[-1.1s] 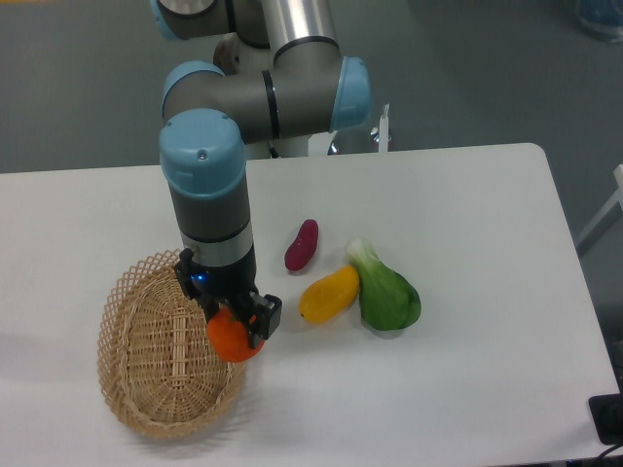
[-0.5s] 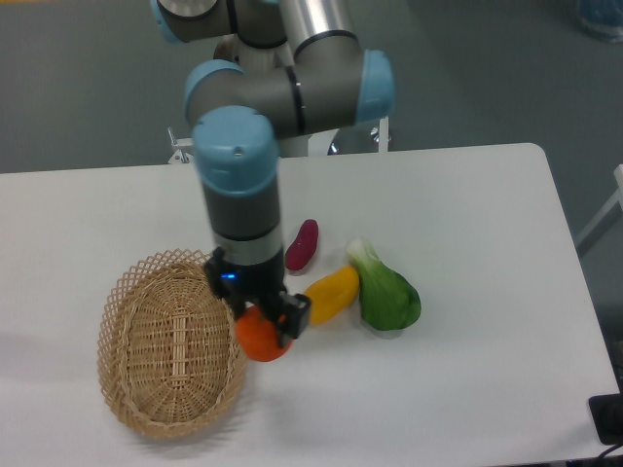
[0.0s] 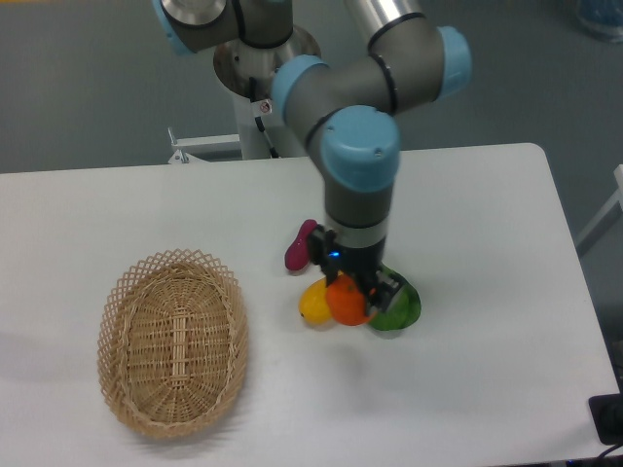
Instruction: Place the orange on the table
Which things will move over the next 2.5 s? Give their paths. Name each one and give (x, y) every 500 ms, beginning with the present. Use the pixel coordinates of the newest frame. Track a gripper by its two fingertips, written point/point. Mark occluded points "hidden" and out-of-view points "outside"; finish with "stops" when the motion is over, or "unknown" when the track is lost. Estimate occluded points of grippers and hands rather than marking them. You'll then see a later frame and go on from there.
orange: (349, 301) (398, 272) (421, 263) (424, 264) (422, 264) (425, 270)
gripper: (362, 311)/(327, 287) (418, 282)/(389, 255) (445, 274)/(419, 248) (437, 274)/(411, 247) stops

